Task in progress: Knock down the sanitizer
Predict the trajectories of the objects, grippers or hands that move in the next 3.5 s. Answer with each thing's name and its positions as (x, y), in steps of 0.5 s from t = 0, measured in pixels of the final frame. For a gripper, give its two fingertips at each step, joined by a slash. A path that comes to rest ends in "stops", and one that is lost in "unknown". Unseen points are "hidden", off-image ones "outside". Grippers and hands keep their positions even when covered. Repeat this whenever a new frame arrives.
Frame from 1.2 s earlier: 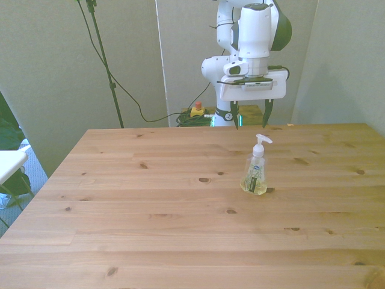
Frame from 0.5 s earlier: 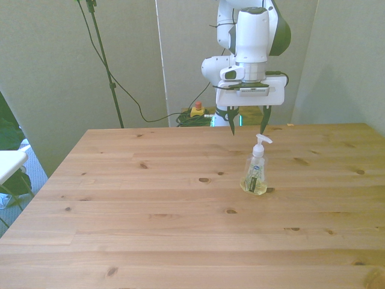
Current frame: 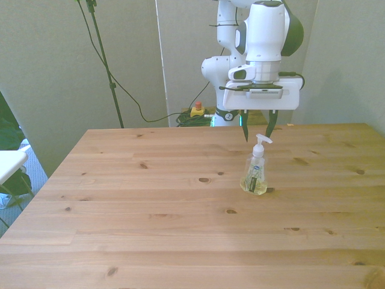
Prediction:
clear sanitizer pump bottle: (255, 170) (255, 172) (254, 174) (250, 193) (244, 220) stops
robot gripper: (247, 142)/(266, 141) (251, 150)/(264, 150) (255, 158)/(262, 159) (253, 169)/(257, 169) (246, 179)/(249, 179) (243, 176)/(249, 177) (243, 163)/(260, 165) (244, 154)/(270, 157)

